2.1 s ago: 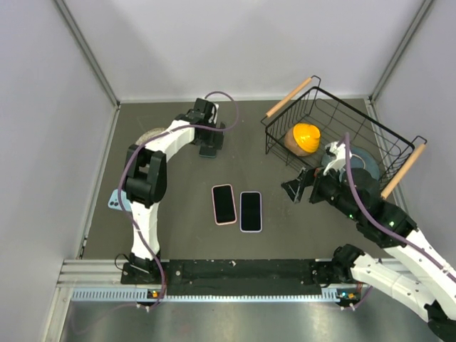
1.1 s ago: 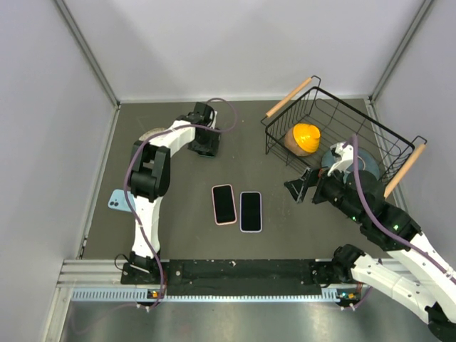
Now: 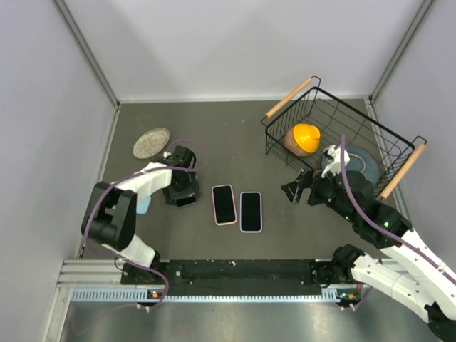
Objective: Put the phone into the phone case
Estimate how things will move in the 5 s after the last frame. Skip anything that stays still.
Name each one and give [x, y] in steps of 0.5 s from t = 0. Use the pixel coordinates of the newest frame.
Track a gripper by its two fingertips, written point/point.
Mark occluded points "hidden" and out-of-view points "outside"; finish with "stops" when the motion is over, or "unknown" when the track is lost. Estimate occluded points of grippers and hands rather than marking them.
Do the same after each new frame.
black phone: [182, 190] [182, 192] [182, 192] [178, 192] [175, 200] [175, 203] [176, 200] [177, 193] [178, 190] stops
robot's left gripper: [176, 203]/[196, 198] [179, 186]/[194, 181] [190, 180]/[190, 180] [176, 175]/[176, 175] [164, 194]/[164, 194] [171, 205]/[171, 205] [187, 217]/[187, 217] [196, 199]/[196, 199] [182, 170]/[197, 169] [163, 178]/[185, 175] [165, 184]/[186, 180]
robot's right gripper: [283, 185]/[304, 181] [284, 187]/[304, 183] [287, 189]/[307, 185] [288, 189]/[308, 185] [289, 189]/[310, 185] [290, 190]/[310, 185] [289, 190]/[309, 186] [289, 190]/[309, 185] [296, 190]/[316, 186] stops

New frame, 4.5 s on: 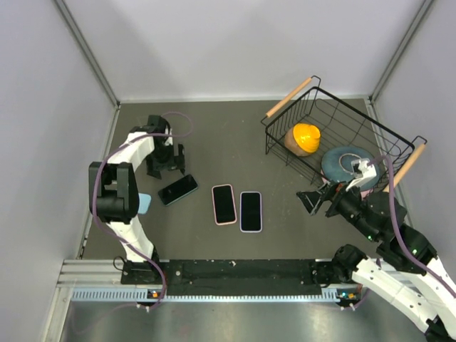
black phone: [178, 190] [178, 190] [179, 195] [181, 197] [183, 197] [193, 199] [198, 199] [201, 199] [202, 198] stops
robot's left gripper: [162, 178]/[184, 174] [165, 185]/[186, 181] [166, 197]/[187, 193] [172, 205]/[193, 206] [175, 206]/[193, 206] [188, 211]/[204, 207] [193, 212]/[208, 208] [196, 210]/[211, 206] stops
robot's right gripper: [297, 191]/[318, 187] [300, 192]/[320, 188] [303, 194]/[322, 189] [301, 194]/[321, 190] [293, 193]/[313, 192] [258, 187]/[269, 190] [223, 187]/[231, 189] [212, 191]/[219, 193] [209, 196]/[212, 197] [208, 197]/[209, 198] [208, 196]/[208, 196]

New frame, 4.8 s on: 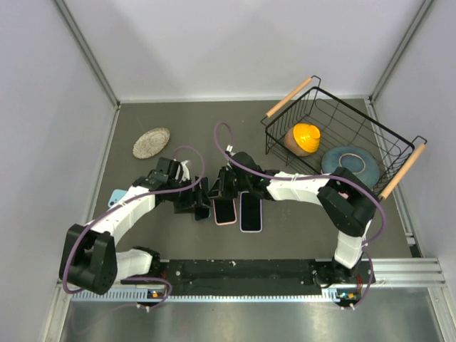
black phone: [202, 198] [211, 191] [219, 185] [235, 178] [240, 182] [243, 184] [246, 183] [248, 182] [251, 184] [249, 183] [236, 192]
light blue phone case: [130, 202] [130, 202] [130, 202] [130, 202] [130, 202] [139, 198] [171, 196] [180, 196] [180, 196] [182, 197] [197, 200]
robot's left gripper: [196, 211]/[212, 206] [192, 204]/[211, 198] [144, 197]/[161, 180] [124, 212]/[135, 192] [119, 205]/[131, 186] [126, 202]/[140, 189] [171, 192]/[190, 188] [165, 201]/[183, 187] [172, 203]/[188, 187] [175, 203]/[190, 191] [191, 207]/[206, 197]
robot's right gripper: [207, 197]/[207, 197] [212, 189]/[212, 189] [225, 184]/[225, 184] [242, 178]/[242, 178] [247, 183]/[247, 183] [249, 184]/[249, 184] [253, 181]/[253, 181] [255, 182]/[255, 182] [258, 183]/[258, 183] [258, 182]/[258, 182] [243, 191]/[243, 191]

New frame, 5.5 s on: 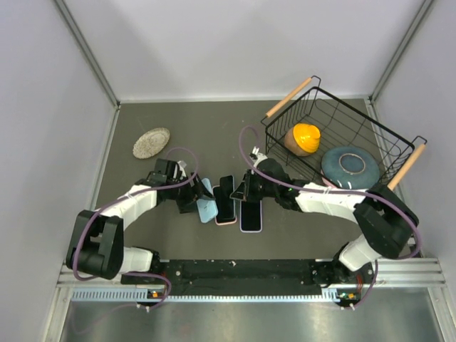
black phone: [227, 197] [219, 198] [210, 198] [203, 199] [203, 199] [201, 197] [194, 194] [189, 197] stops
light blue phone case: [206, 201] [206, 203] [192, 202] [181, 202] [182, 202] [184, 202] [187, 202] stops
robot's left gripper: [201, 208]/[214, 199] [200, 210]/[215, 199] [189, 201]/[206, 190] [168, 205]/[186, 191] [160, 209]/[173, 197] [178, 215]/[183, 208] [158, 192]/[158, 192] [172, 203]/[172, 203] [177, 202]/[177, 202] [178, 205]/[178, 205] [178, 207]/[178, 207]
robot's right gripper: [232, 196]/[232, 196] [223, 197]/[223, 197] [216, 199]/[216, 199] [207, 198]/[207, 198] [208, 198]/[208, 198] [208, 199]/[208, 199] [195, 189]/[195, 189] [195, 197]/[195, 197] stops

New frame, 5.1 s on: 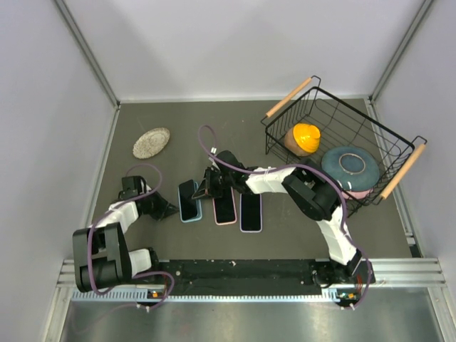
black phone: [188, 199] [189, 200] [190, 201] [196, 201] [198, 201] [198, 201] [197, 202] [196, 203] [193, 202] [193, 202] [197, 190]
light blue phone case: [190, 202] [190, 202] [191, 202] [196, 202] [198, 202] [198, 202] [197, 203] [196, 204] [194, 204] [194, 204] [197, 191]
robot's left gripper: [179, 209]/[179, 209] [174, 205]/[174, 205] [177, 202]/[181, 196] [177, 203]/[182, 196] [179, 201]/[185, 192] [182, 201]/[188, 192] [183, 199]/[186, 195] [183, 198]/[184, 197] [182, 201]/[183, 199] [180, 204]/[183, 200] [180, 181]/[189, 172]
robot's right gripper: [194, 199]/[194, 199] [196, 199]/[196, 199] [196, 199]/[199, 199] [199, 198]/[205, 199] [198, 195]/[207, 195] [195, 195]/[206, 193] [195, 200]/[206, 198] [191, 200]/[202, 200] [186, 197]/[193, 199] [194, 198]/[194, 198] [203, 168]/[203, 168]

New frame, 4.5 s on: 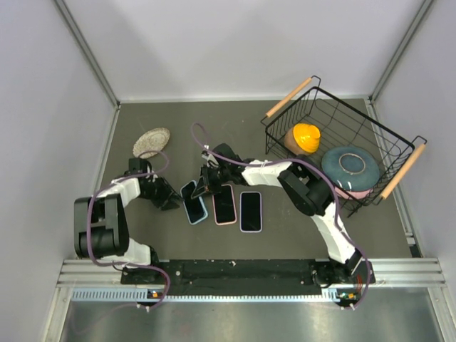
black phone: [193, 202] [197, 189] [201, 176] [204, 176] [204, 177] [205, 178] [208, 184] [212, 193] [213, 194] [213, 195] [209, 193]
light blue phone case: [195, 204] [198, 190] [201, 176] [204, 176] [204, 177] [205, 178] [208, 184] [212, 193] [213, 194] [213, 195] [209, 193]
robot's left gripper: [179, 205]/[183, 200] [181, 180]/[190, 172] [198, 180]/[201, 175] [206, 176]/[206, 176] [206, 175]/[206, 174] [206, 176]/[206, 176] [207, 184]/[208, 183] [215, 193]/[215, 193] [215, 197]/[215, 197] [214, 197]/[215, 196] [211, 195]/[212, 194]
robot's right gripper: [194, 198]/[194, 198] [203, 167]/[203, 167] [202, 171]/[202, 171] [203, 171]/[204, 173] [213, 187]/[215, 190] [215, 191]/[215, 191] [218, 189]/[222, 190] [220, 178]/[226, 176] [217, 177]/[221, 175] [222, 176]/[222, 176] [219, 171]/[227, 170]

